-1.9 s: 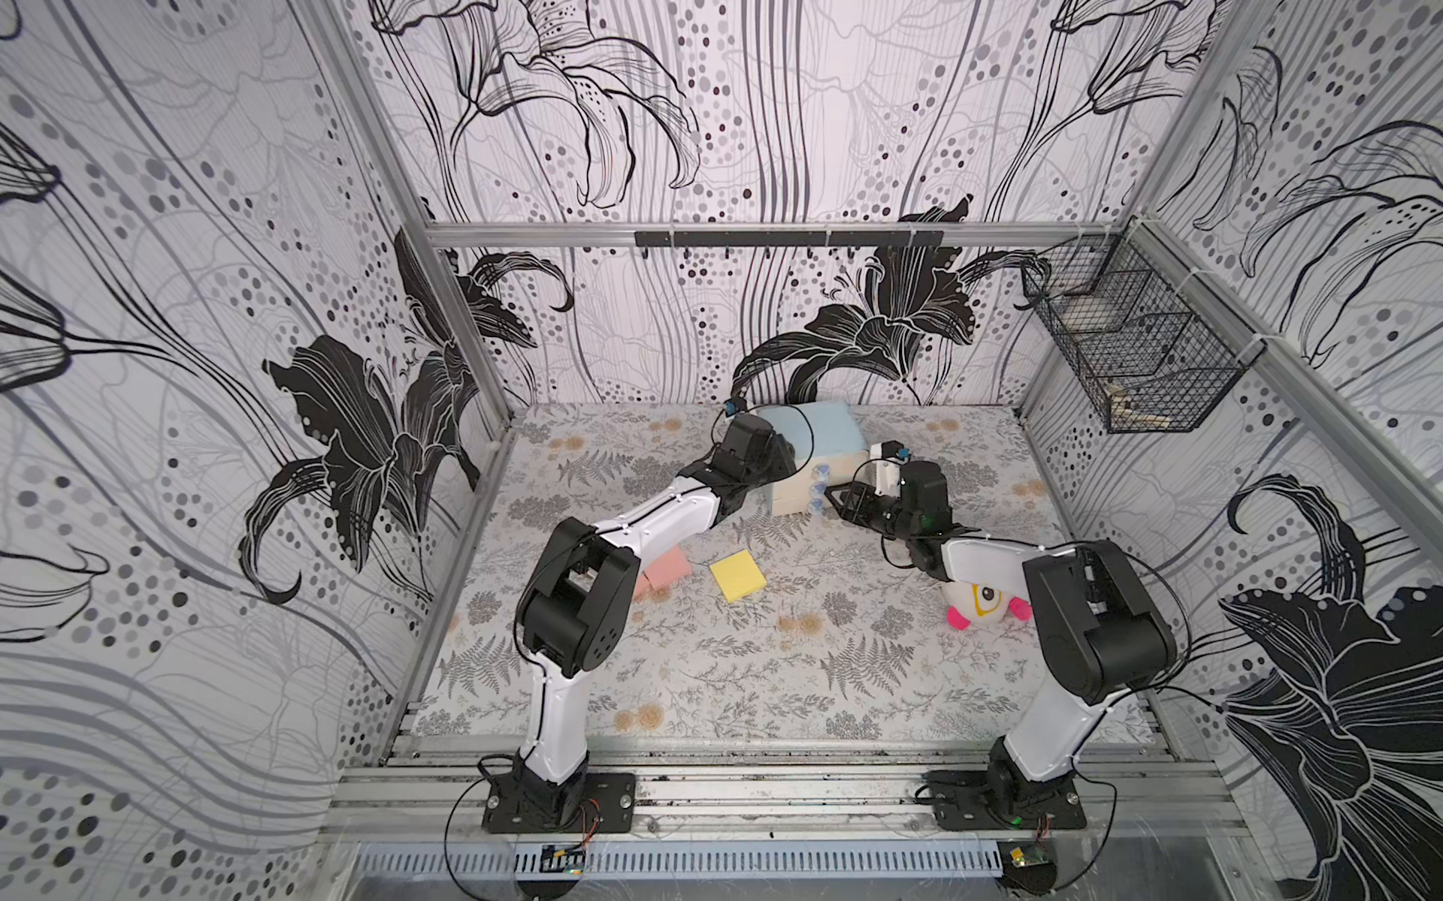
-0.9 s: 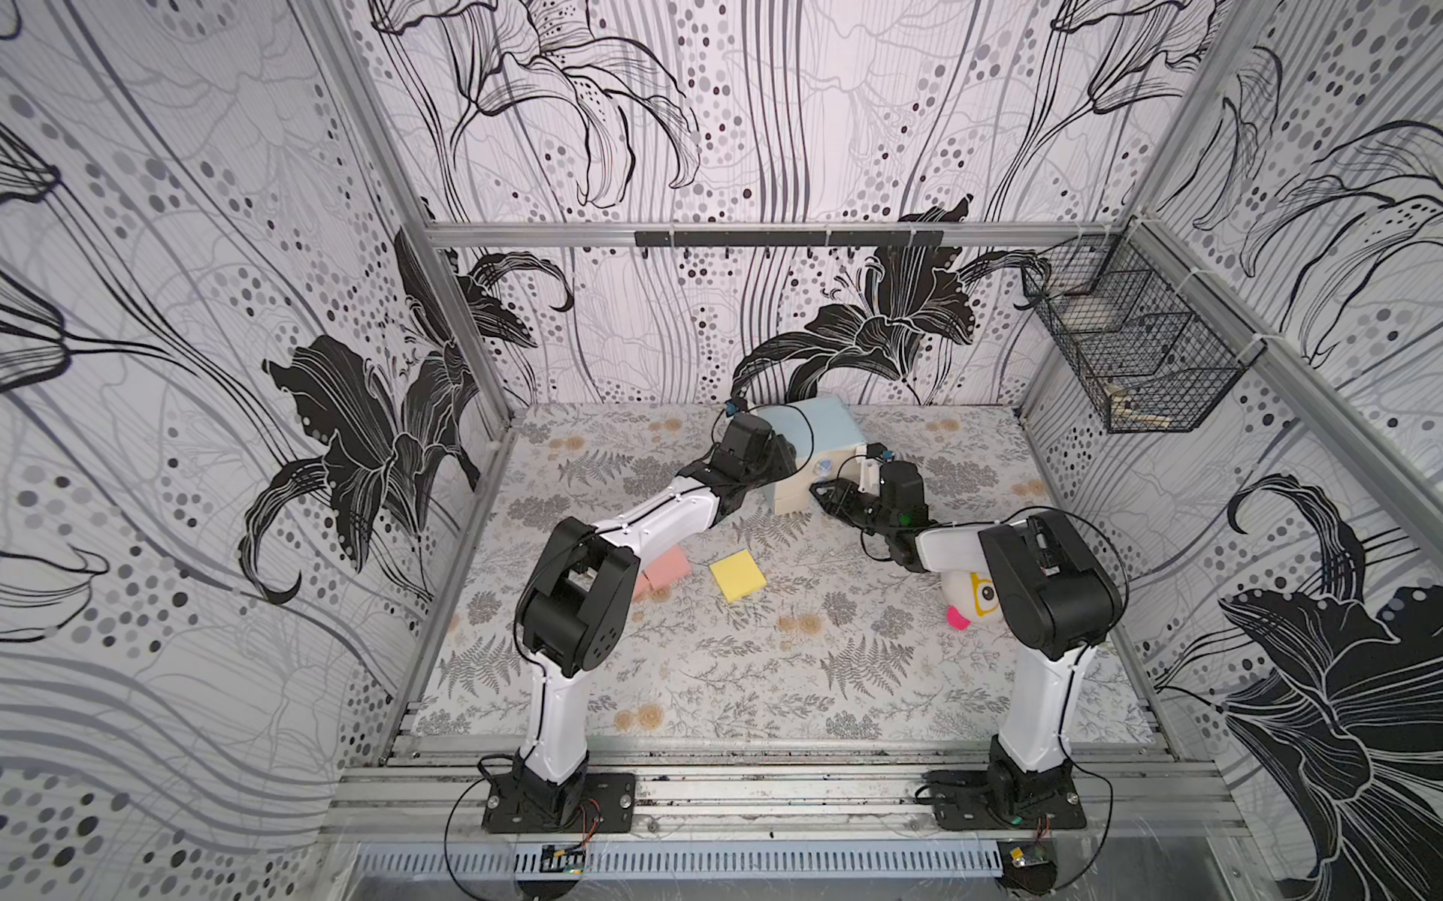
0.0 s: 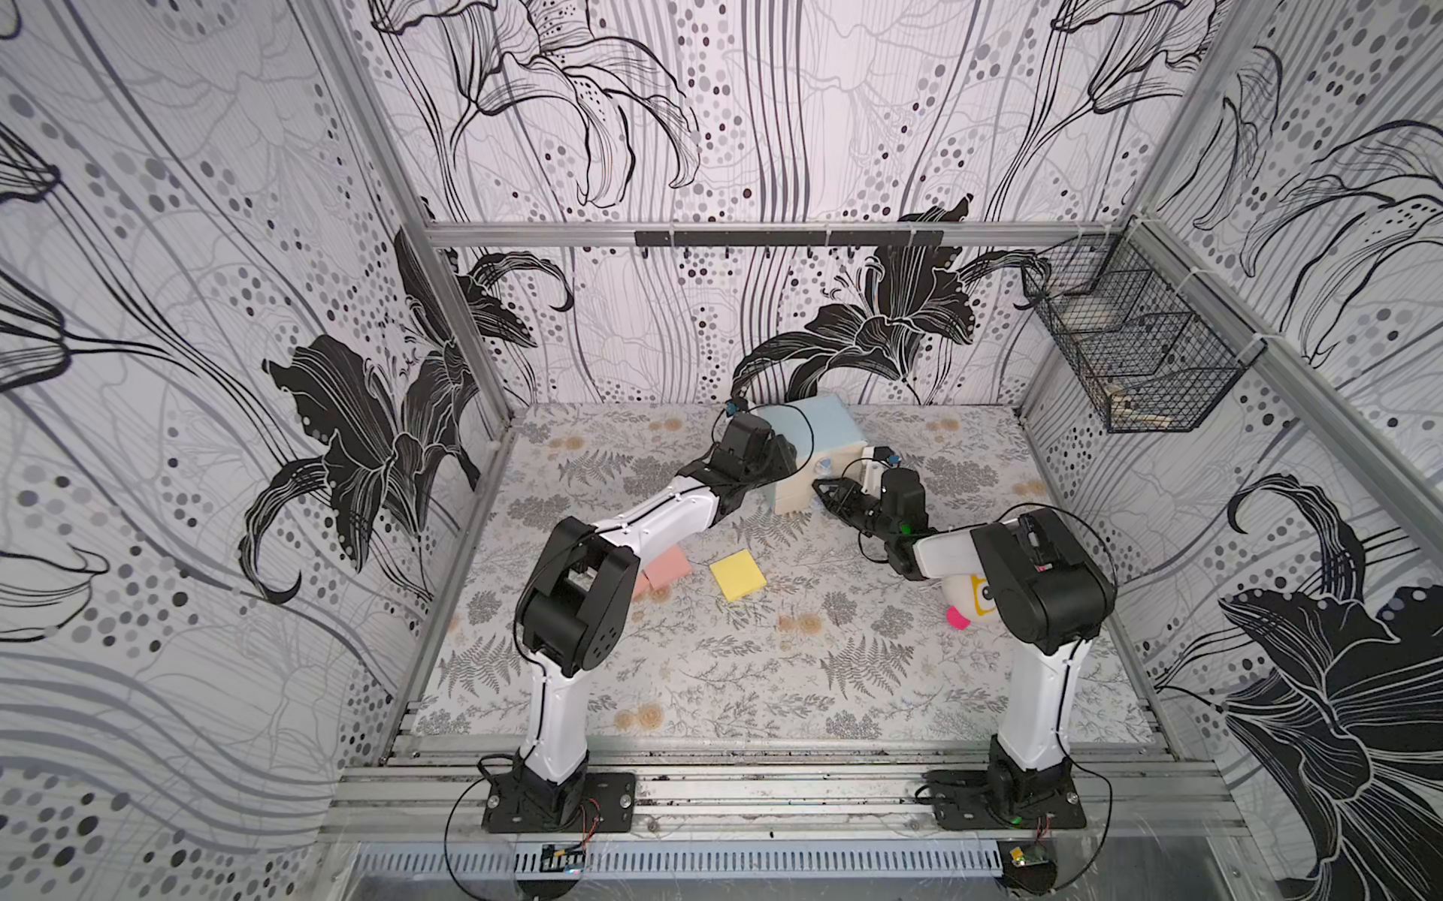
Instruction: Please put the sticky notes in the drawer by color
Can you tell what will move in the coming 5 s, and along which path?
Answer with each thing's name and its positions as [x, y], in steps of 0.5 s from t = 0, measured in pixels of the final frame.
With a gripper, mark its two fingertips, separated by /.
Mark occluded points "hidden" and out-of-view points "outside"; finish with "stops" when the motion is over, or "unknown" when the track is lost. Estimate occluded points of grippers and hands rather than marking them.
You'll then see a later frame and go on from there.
robot's right gripper: [816, 482]/[825, 489] [823, 502]/[831, 508] [834, 525]/[841, 529] [825, 495]/[841, 504] [823, 495]/[838, 505] [820, 494]/[837, 504] [822, 503]/[838, 512] [821, 500]/[833, 506] [825, 507]/[836, 512] [833, 520]/[845, 525] [845, 522]/[876, 532]

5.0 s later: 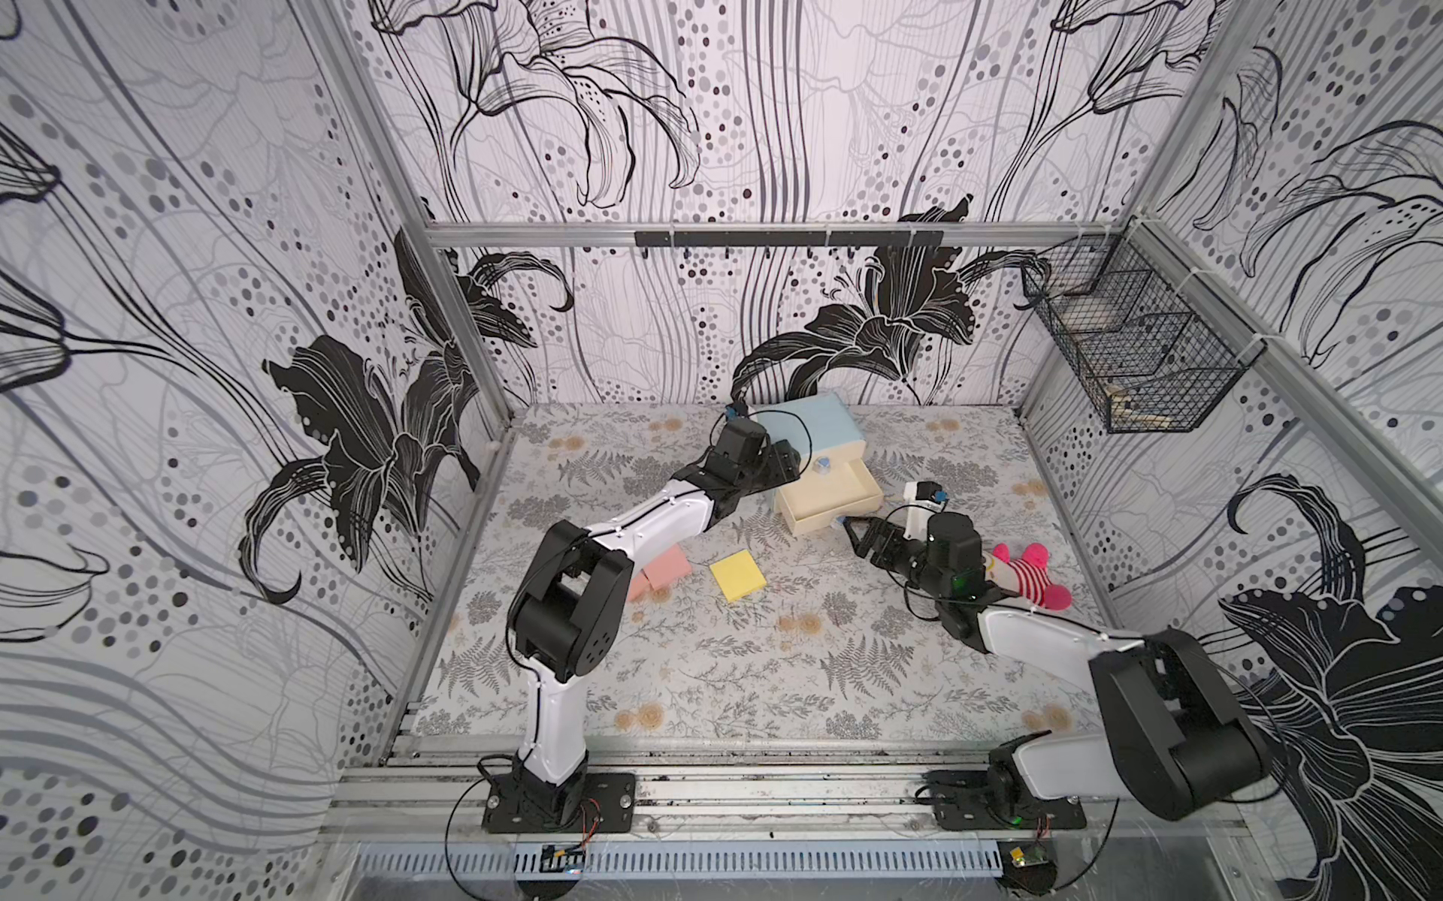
robot's left gripper: [762, 468]/[797, 456] [706, 457]/[758, 446] [704, 535]/[754, 533] [714, 556]/[764, 550] [712, 569]/[762, 563] [700, 584]/[750, 577] [704, 579]/[754, 571] [701, 573]/[751, 565] [703, 571]/[746, 563] [704, 571]/[745, 564] [708, 558]/[749, 548]
robot's right gripper: [845, 522]/[876, 532] [849, 529]/[889, 532] [834, 538]/[872, 537] [834, 539]/[871, 538] [833, 541]/[870, 540] [833, 543]/[869, 543] [832, 544]/[869, 544] [832, 544]/[868, 544] [832, 544]/[868, 544] [831, 544]/[866, 545] [803, 547]/[833, 547]

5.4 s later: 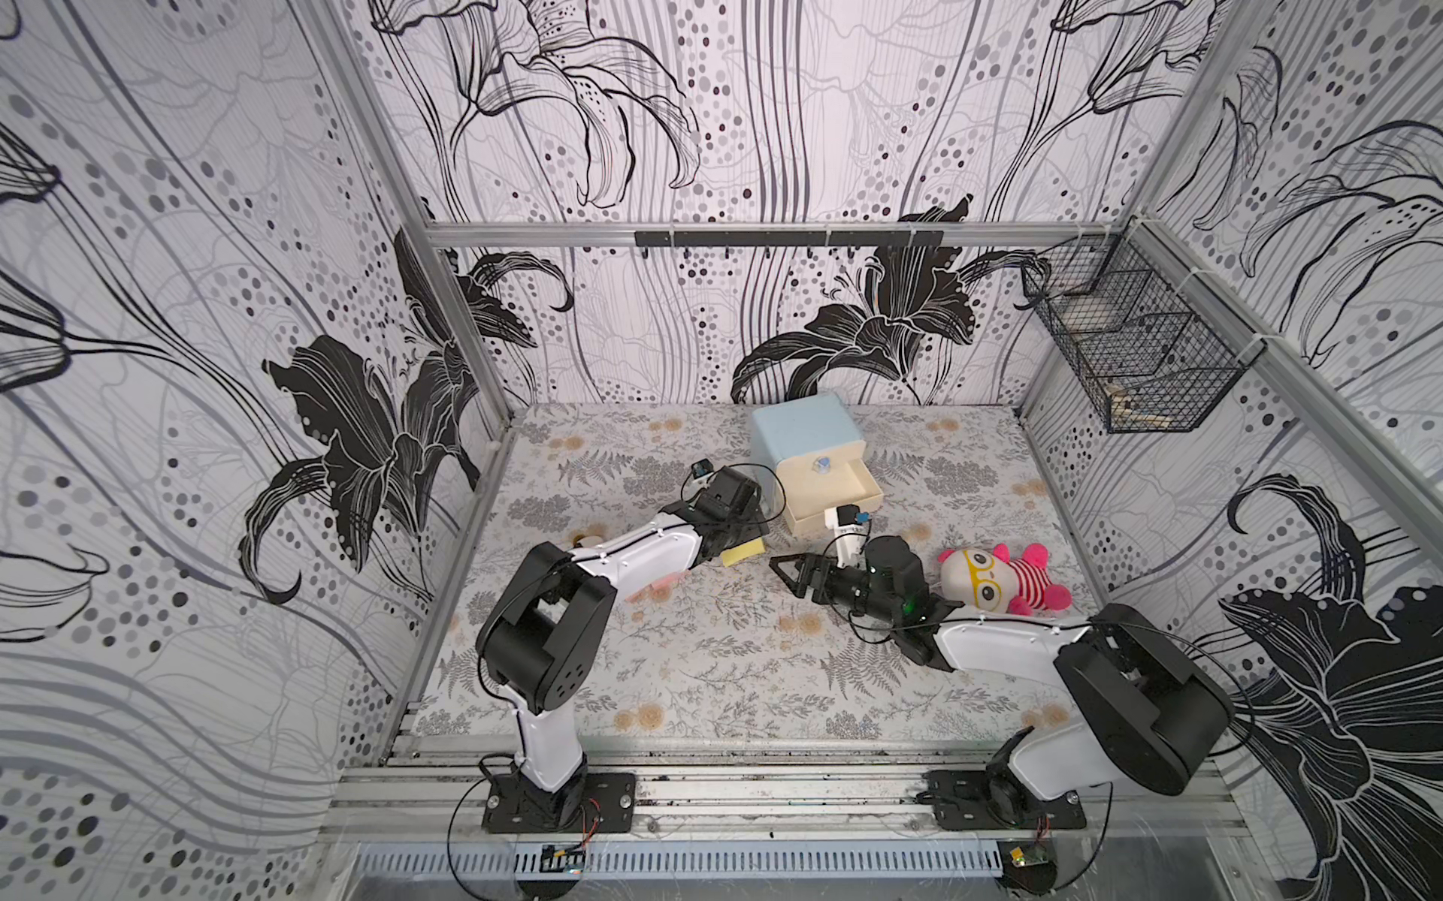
yellow sticky note pad: [737, 543] [742, 537] [744, 534] [746, 533] [751, 527] [821, 475] [835, 484] stops
robot's left gripper: [719, 535]/[758, 519] [724, 526]/[762, 507] [726, 524]/[763, 505] [728, 522]/[764, 503] [724, 515]/[769, 493] [709, 473]/[759, 474] [732, 479]/[779, 503] [739, 486]/[784, 511] [741, 492]/[785, 514] [744, 461]/[790, 461] [749, 456]/[785, 442]
robot's right gripper: [771, 562]/[796, 565] [755, 545]/[769, 549] [750, 542]/[759, 544] [750, 538]/[754, 540] [755, 535]/[759, 536] [821, 488]/[825, 491] [847, 490]/[851, 494] [832, 494]/[836, 498] [836, 468]/[862, 488] [864, 505]/[899, 519] [859, 542]/[874, 546]

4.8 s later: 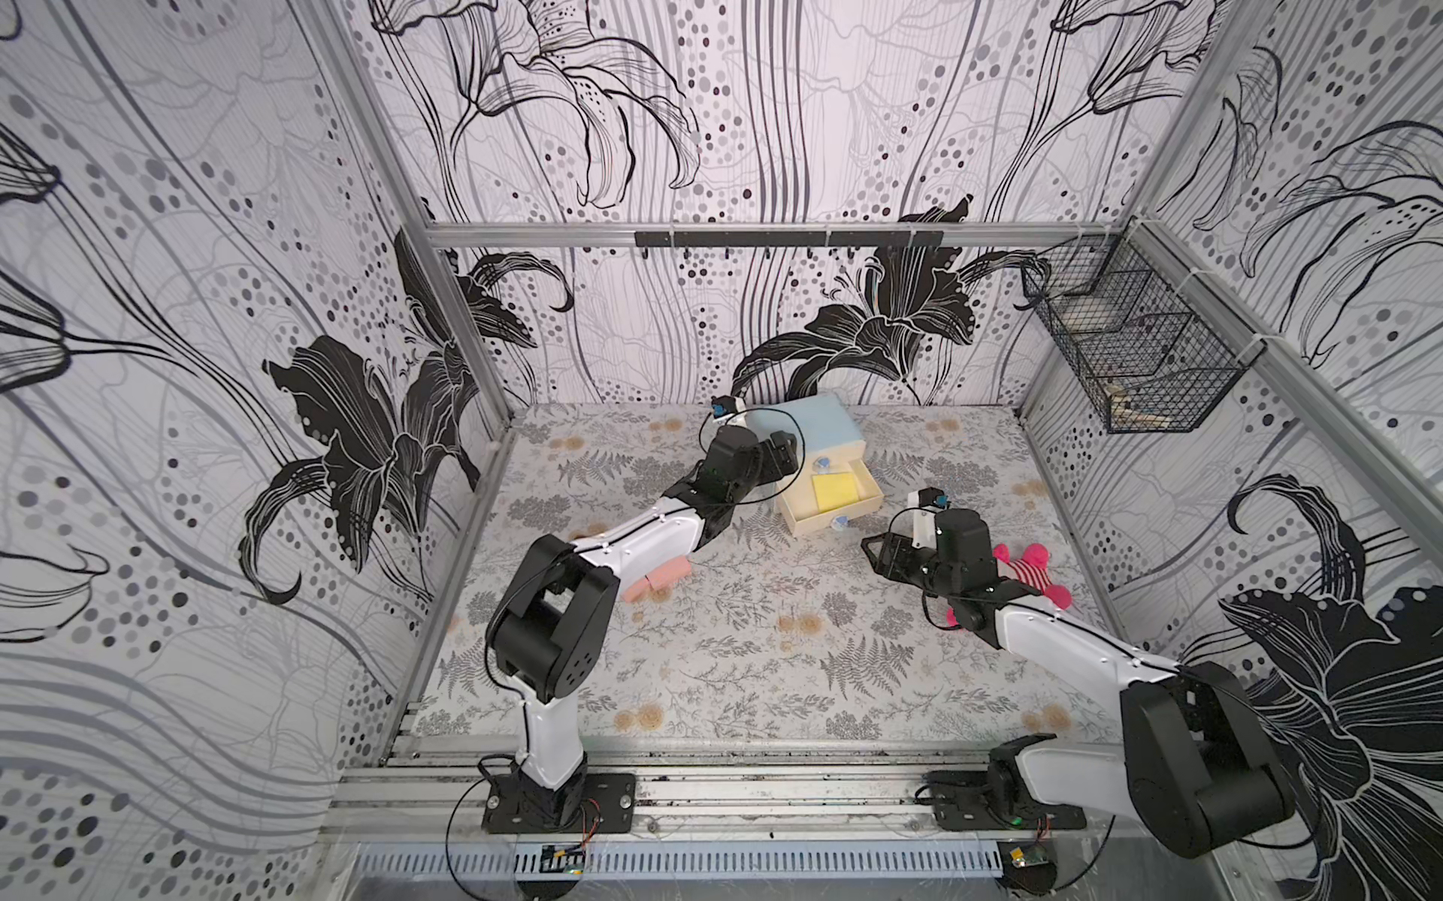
robot's right gripper: [861, 543]/[885, 549] [852, 538]/[862, 540] [846, 519]/[852, 520] [837, 492]/[842, 493] [828, 478]/[837, 481] [828, 494]/[838, 498] [816, 500]/[831, 506] [811, 497]/[823, 503] [813, 499]/[823, 504] [830, 530]/[841, 535] [835, 537]/[849, 543]

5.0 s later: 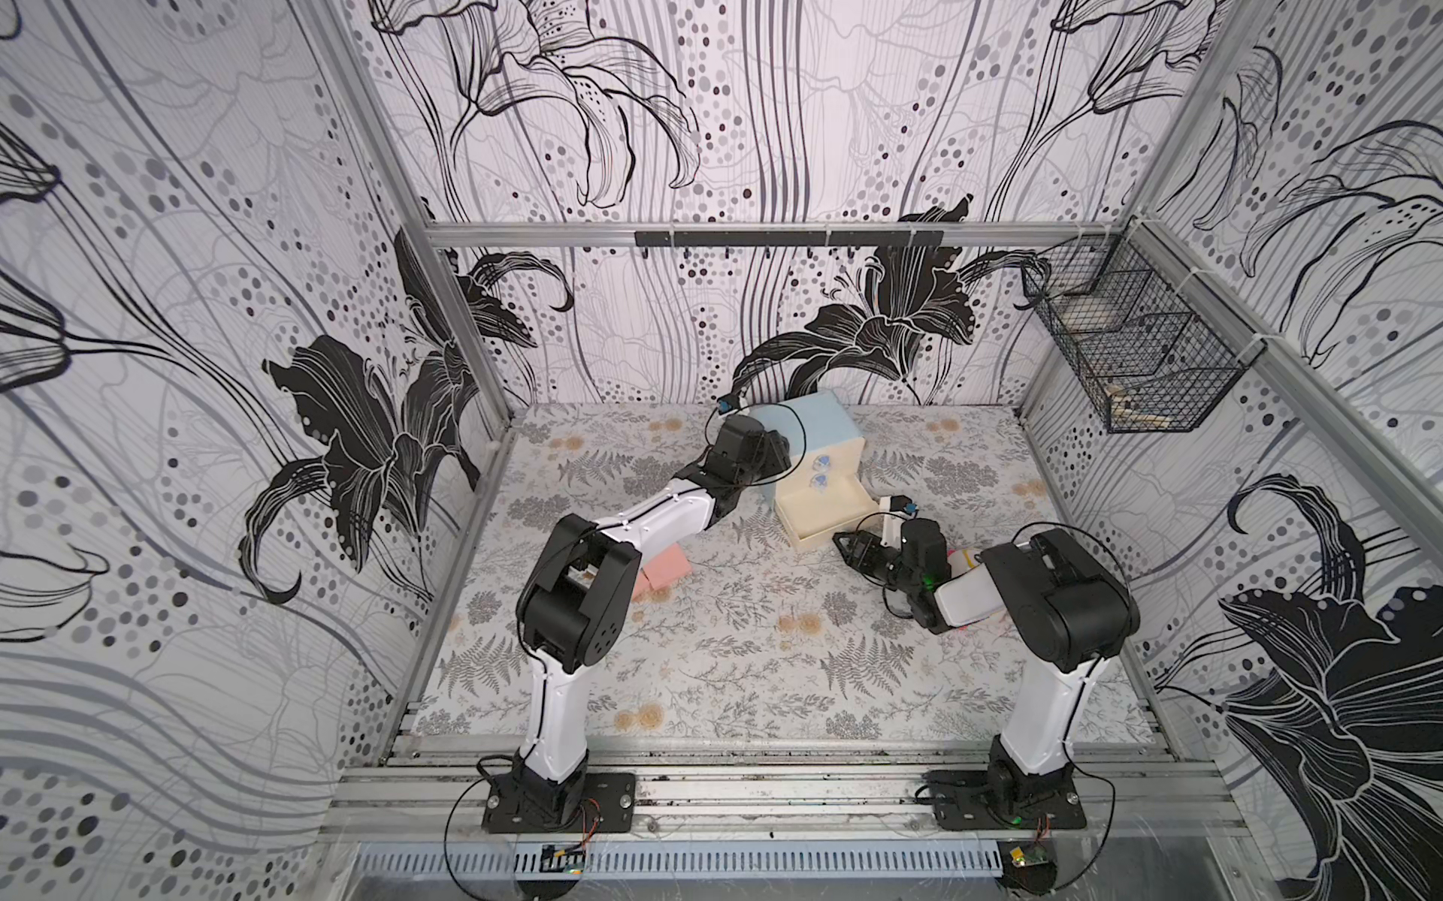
pink sticky note pad: [665, 565] [665, 565] [665, 565] [666, 566] [667, 567] [667, 568] [670, 568] [670, 568] [682, 555] [697, 538] [703, 529]
robot's left gripper: [755, 452]/[781, 441] [737, 463]/[773, 451] [654, 518]/[704, 498] [641, 549]/[685, 527] [636, 555]/[677, 534] [634, 562]/[678, 539] [638, 563]/[676, 544] [640, 563]/[676, 545] [657, 540]/[694, 519] [675, 529]/[711, 507] [682, 520]/[717, 498]
robot's right gripper: [835, 537]/[849, 543] [845, 524]/[871, 532] [802, 524]/[844, 513] [794, 531]/[835, 517] [790, 528]/[831, 515] [789, 529]/[831, 517] [789, 532]/[830, 519] [785, 534]/[826, 522] [748, 535]/[781, 530] [722, 541]/[747, 542] [713, 531]/[726, 533]

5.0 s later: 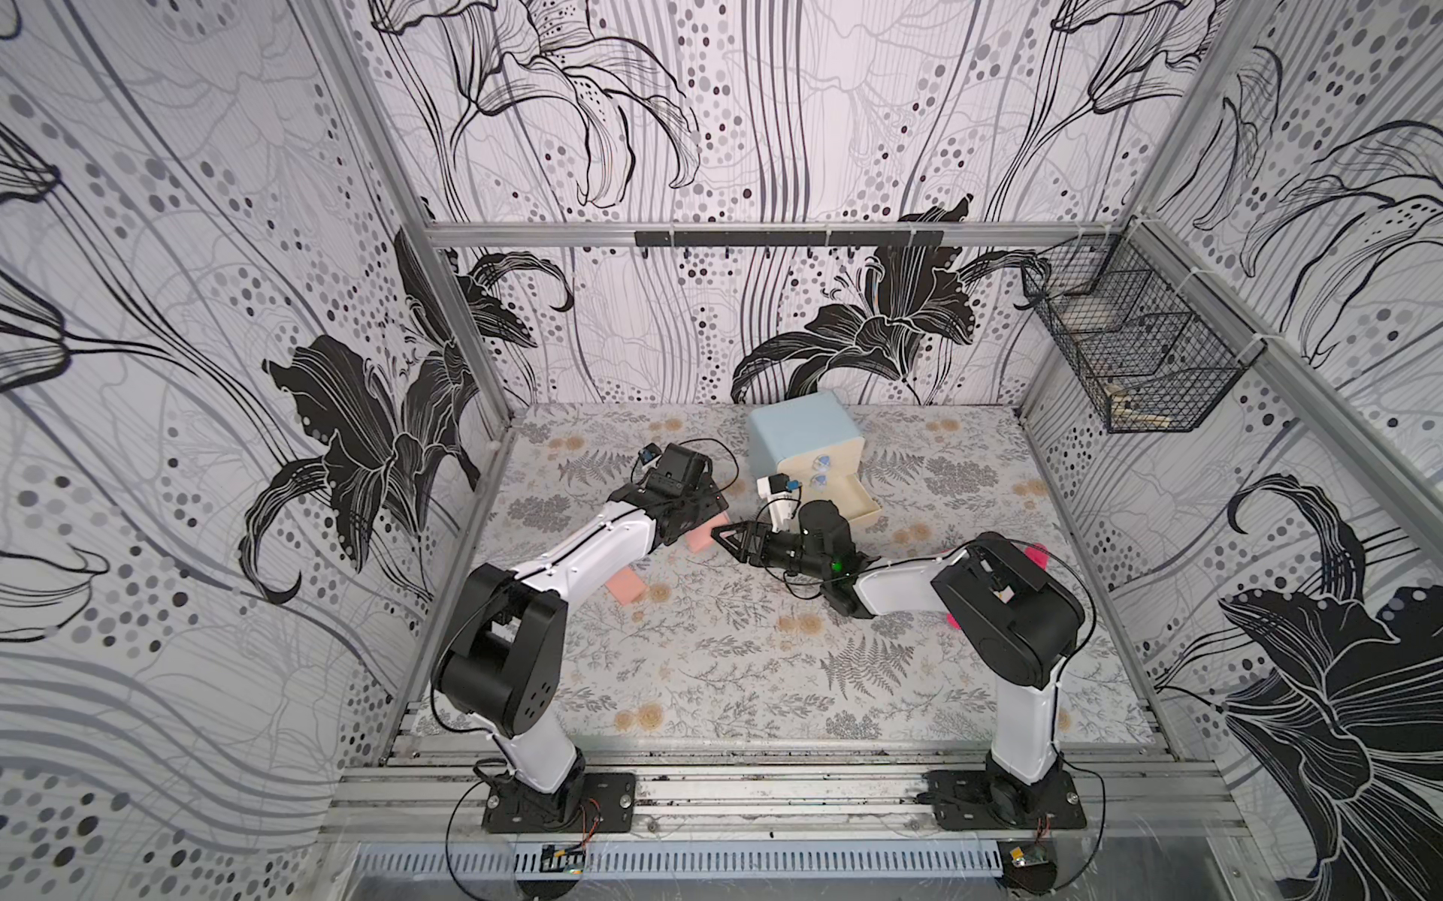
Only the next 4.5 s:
pink sticky note pad: [703, 529] [703, 529] [721, 529] [755, 527] [816, 520] stops
robot's left gripper: [682, 520]/[717, 498] [682, 520]/[718, 497] [675, 521]/[719, 493] [660, 488]/[709, 468] [691, 485]/[739, 487] [701, 484]/[748, 491] [699, 484]/[747, 492] [699, 484]/[747, 492] [677, 496]/[726, 492] [601, 572]/[649, 543]
robot's right gripper: [714, 532]/[727, 533] [714, 530]/[719, 531] [716, 532]/[719, 533] [763, 538]/[767, 538] [821, 530]/[825, 533] [814, 519]/[818, 524] [810, 509]/[820, 521] [820, 497]/[841, 520] [851, 512]/[879, 530] [816, 524]/[851, 526]

